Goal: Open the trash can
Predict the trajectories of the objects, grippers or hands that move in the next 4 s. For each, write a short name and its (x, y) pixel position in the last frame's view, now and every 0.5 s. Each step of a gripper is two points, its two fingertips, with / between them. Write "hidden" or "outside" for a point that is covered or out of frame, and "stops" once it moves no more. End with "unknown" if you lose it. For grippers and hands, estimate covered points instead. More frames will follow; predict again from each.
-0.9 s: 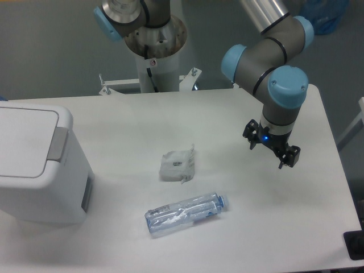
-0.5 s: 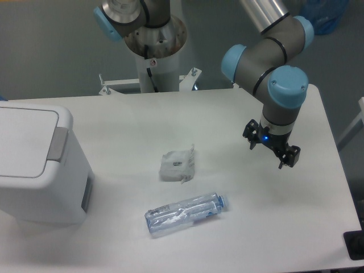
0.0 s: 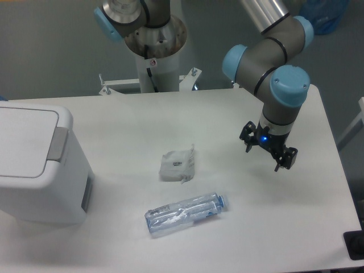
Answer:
gripper: (278, 166)/(251, 149) (267, 171)/(233, 161) (234, 182)/(194, 173) (140, 170)/(95, 155) (108, 165)/(65, 148) (101, 166)/(61, 149) (100, 168)/(60, 150) (104, 169)/(63, 151) (204, 164)/(165, 156)

